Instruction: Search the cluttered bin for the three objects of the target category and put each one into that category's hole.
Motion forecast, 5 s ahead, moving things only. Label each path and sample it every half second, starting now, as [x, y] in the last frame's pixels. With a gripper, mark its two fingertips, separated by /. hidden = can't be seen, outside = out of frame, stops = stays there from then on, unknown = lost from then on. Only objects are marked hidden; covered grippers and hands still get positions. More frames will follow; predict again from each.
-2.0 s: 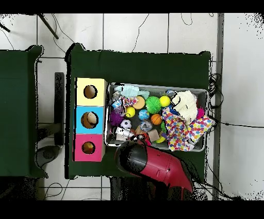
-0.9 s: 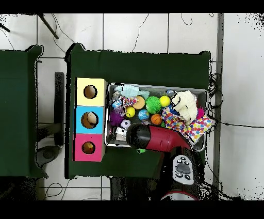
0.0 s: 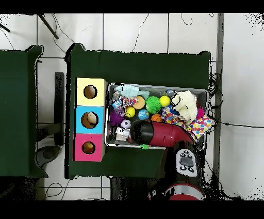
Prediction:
robot gripper: [138, 126]/[150, 127] [137, 124]/[149, 126] [138, 120]/[150, 121] [132, 117]/[144, 119] [126, 118]/[138, 119] [131, 119]/[143, 120] [134, 119]/[146, 120] [133, 119]/[145, 120] [136, 120]/[148, 121] [134, 125]/[146, 126] [133, 129]/[145, 130]

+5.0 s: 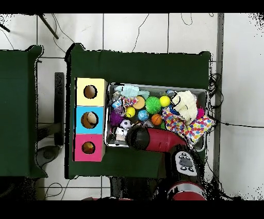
robot gripper: [133, 129]/[145, 130] [131, 129]/[143, 130] [129, 129]/[141, 131] [130, 129]/[142, 130] [130, 129]/[142, 130] [128, 129]/[139, 130] [126, 129]/[138, 130] [127, 129]/[139, 130] [129, 128]/[139, 130] [131, 128]/[137, 129] [133, 126]/[139, 127]

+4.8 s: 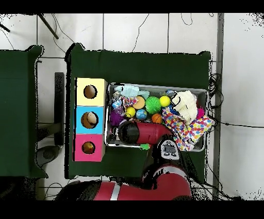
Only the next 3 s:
small orange patterned toy: hidden hidden hidden [123, 135] [121, 143] [125, 148] [129, 149]
robot gripper: [131, 128]/[137, 129] [135, 122]/[142, 124] [133, 126]/[139, 127] [123, 133]/[129, 135] [116, 143]/[122, 145] [120, 148]/[126, 150] [123, 148]/[130, 150]

